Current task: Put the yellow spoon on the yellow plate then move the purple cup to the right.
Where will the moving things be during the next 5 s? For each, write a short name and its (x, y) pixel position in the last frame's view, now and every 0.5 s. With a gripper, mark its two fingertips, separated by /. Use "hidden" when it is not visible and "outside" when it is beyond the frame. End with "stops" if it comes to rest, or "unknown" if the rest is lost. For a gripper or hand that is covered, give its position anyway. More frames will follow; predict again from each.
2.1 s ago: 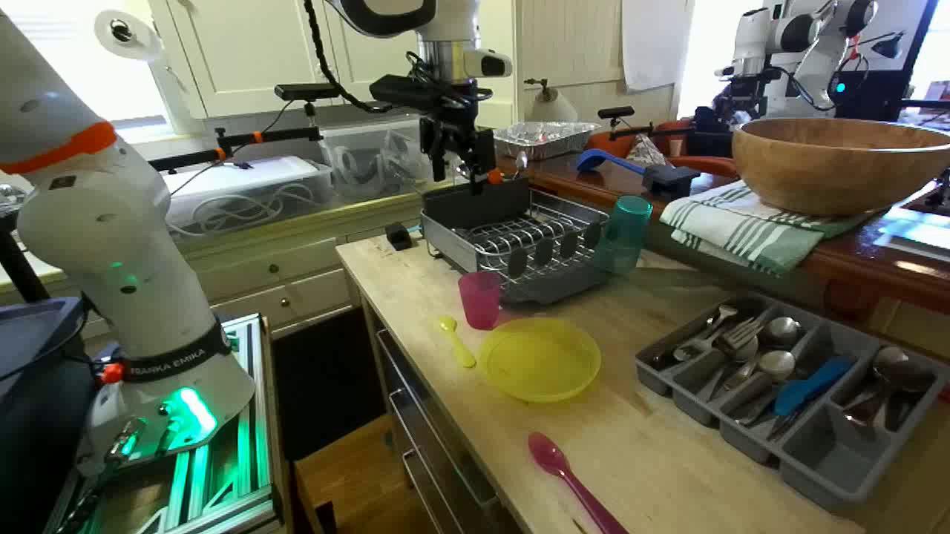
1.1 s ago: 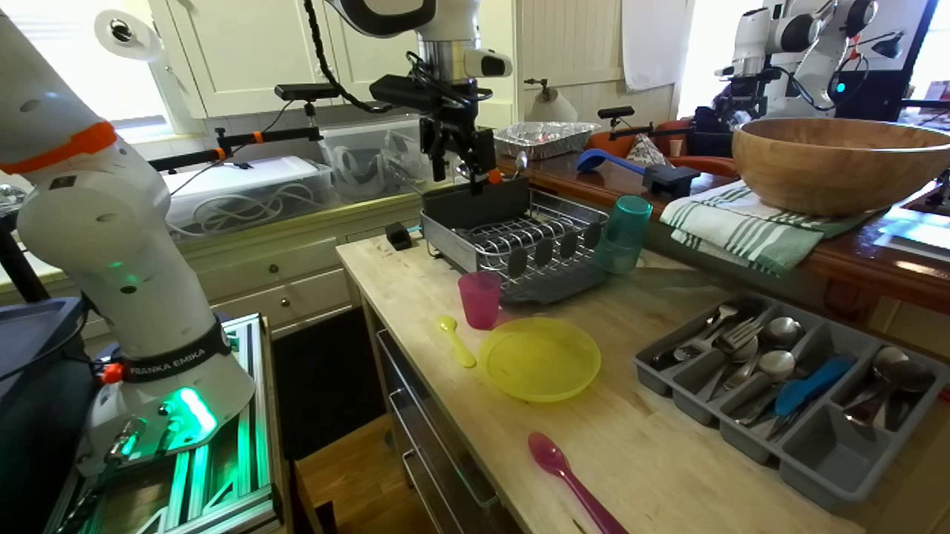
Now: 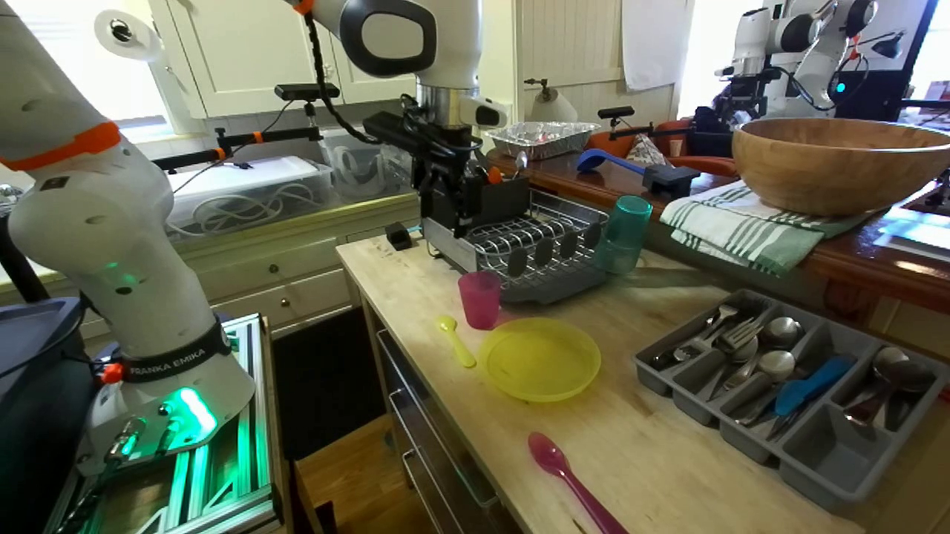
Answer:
gripper: (460, 237)/(428, 219) (454, 260)/(420, 240) (452, 267)/(416, 249) (449, 276)/(411, 258) (453, 299)/(411, 284) (464, 314)/(423, 300) (468, 320)/(426, 307) (468, 331)/(426, 320) (461, 335)/(443, 331) (458, 334)/(451, 332) (453, 330)/(446, 329)

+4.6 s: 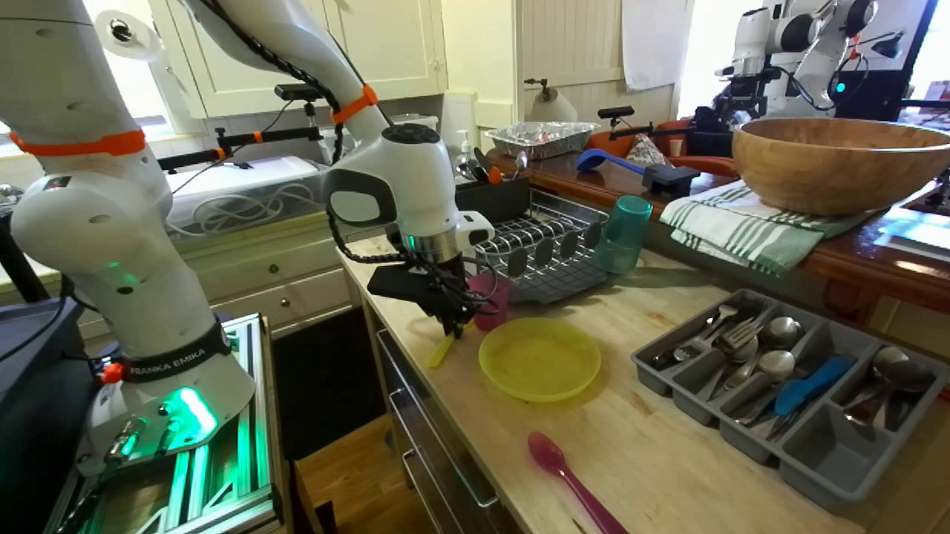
yellow spoon: (451, 340) (444, 336) (442, 317) (440, 298) (447, 281) (457, 266) (478, 270) (489, 294) (500, 319) (510, 337) (517, 341)
gripper: (458, 334)/(451, 332) (450, 330)/(443, 329) (447, 320)/(439, 319) (448, 294)/(440, 294) (451, 276)/(443, 276) (467, 256)/(459, 256) (490, 264)/(482, 263) (512, 296)/(504, 293) (524, 316)/(518, 313) (525, 333)/(518, 330) (535, 338)/(512, 326)

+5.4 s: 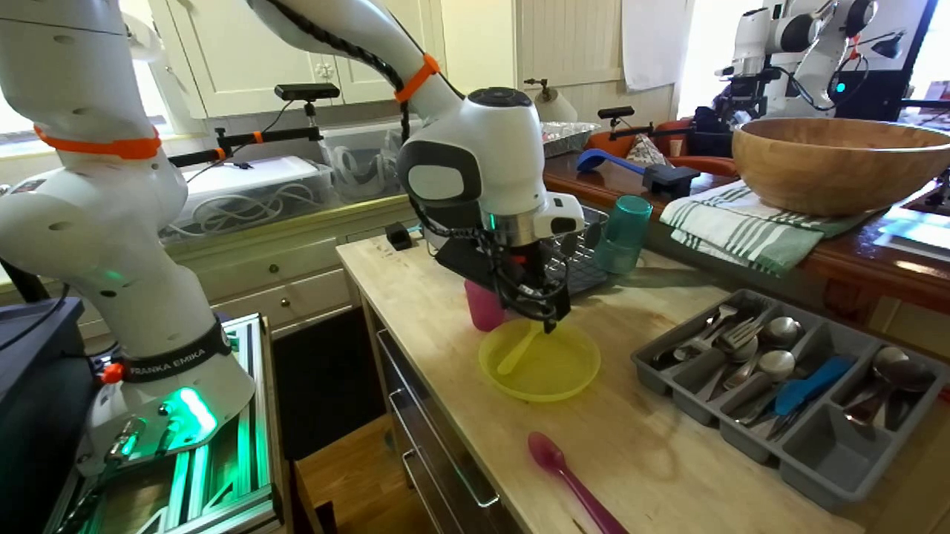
purple cup: (487, 301) (487, 301) (487, 301) (484, 299) (479, 297) (474, 294) (474, 293) (475, 293) (479, 297) (498, 317) (531, 343)
gripper: (548, 330)/(508, 309) (553, 311)/(511, 292) (539, 294)/(498, 278) (520, 301)/(488, 288) (507, 302)/(497, 298) (492, 294)/(490, 293) (485, 283)/(482, 282) (490, 281)/(488, 281) (496, 298)/(494, 297) (516, 321)/(514, 319) (548, 349)/(546, 347)

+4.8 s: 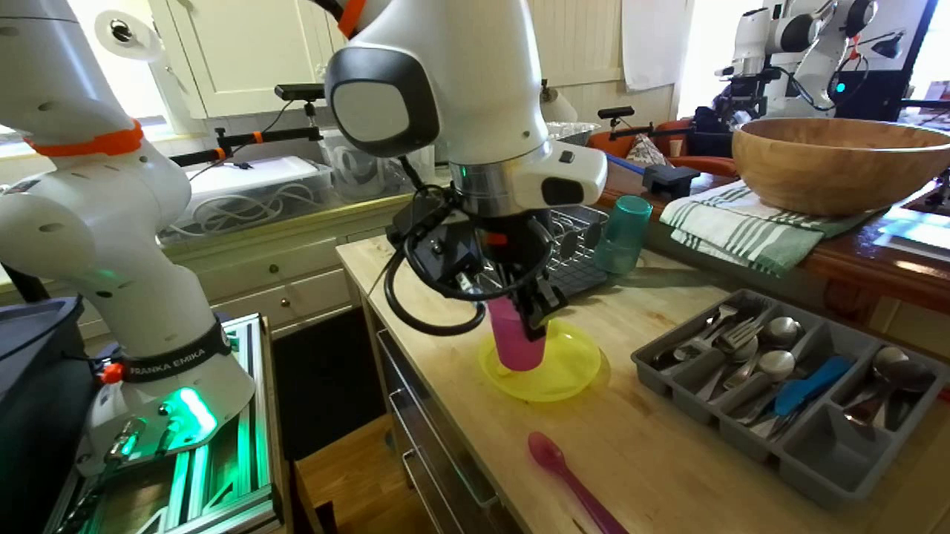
purple cup: (517, 331) (553, 361) (585, 390) (603, 411) (609, 426) (610, 440) stops
gripper: (534, 337)/(532, 335) (570, 373)/(568, 371) (601, 407)/(599, 404) (617, 432)/(616, 429) (620, 452)/(618, 448) (623, 464)/(619, 452) (634, 491)/(614, 430) (651, 473)/(620, 397) (645, 368)/(606, 316) (580, 284)/(544, 249) (553, 257)/(516, 230)

